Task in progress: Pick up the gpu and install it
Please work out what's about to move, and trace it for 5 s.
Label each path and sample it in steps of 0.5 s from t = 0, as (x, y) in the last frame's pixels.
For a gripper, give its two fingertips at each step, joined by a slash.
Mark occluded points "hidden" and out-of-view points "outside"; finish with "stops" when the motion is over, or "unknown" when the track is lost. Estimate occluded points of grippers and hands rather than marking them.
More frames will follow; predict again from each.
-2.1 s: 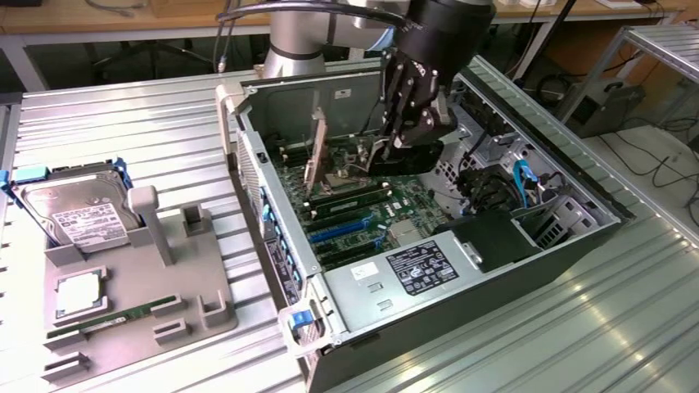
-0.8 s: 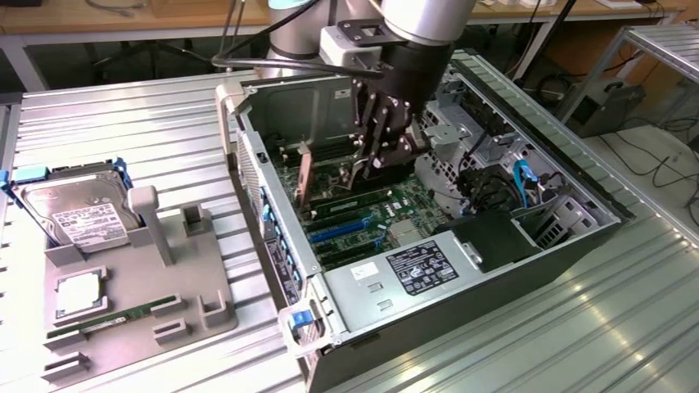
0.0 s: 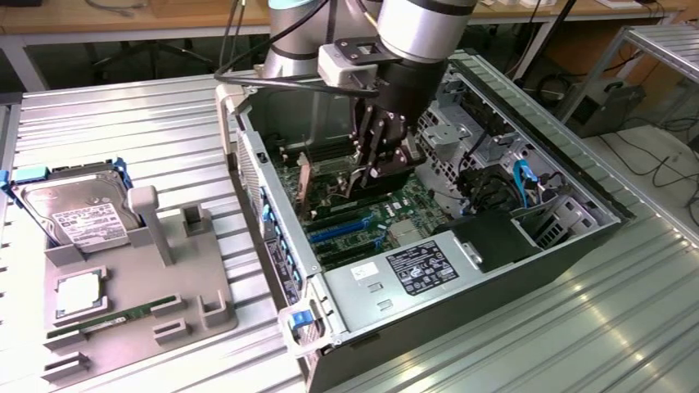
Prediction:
graphics card: (355, 187) (353, 191) (353, 192) (353, 193) (352, 195) (350, 198) (347, 202) (343, 205) (340, 209) (338, 212) (336, 215)
gripper: (363, 174)/(369, 183) (361, 179)/(367, 188) (361, 180)/(367, 189) (361, 180)/(367, 189) (361, 181)/(367, 190) (358, 186)/(364, 195) (356, 191)/(362, 200) (354, 195)/(359, 204) (351, 197)/(356, 206) (349, 200)/(354, 209) (347, 203)/(352, 212)

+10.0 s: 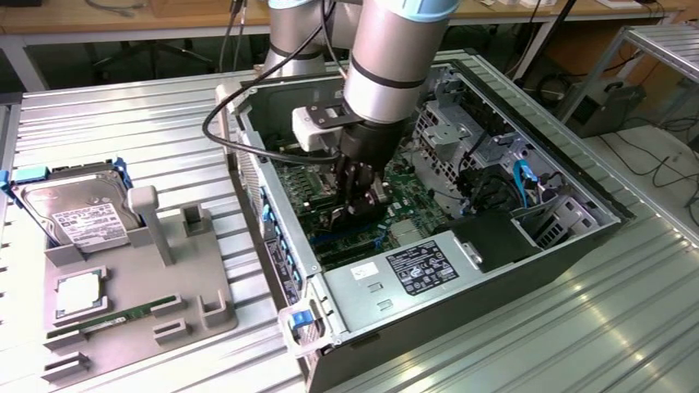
gripper: (342, 204)/(349, 216) (344, 196)/(350, 207) (343, 199)/(343, 200) (340, 203)/(340, 203) (339, 206)/(339, 206) (339, 206)/(339, 207) (337, 208)/(337, 208) (337, 206)/(337, 206) (340, 196)/(340, 197) stops

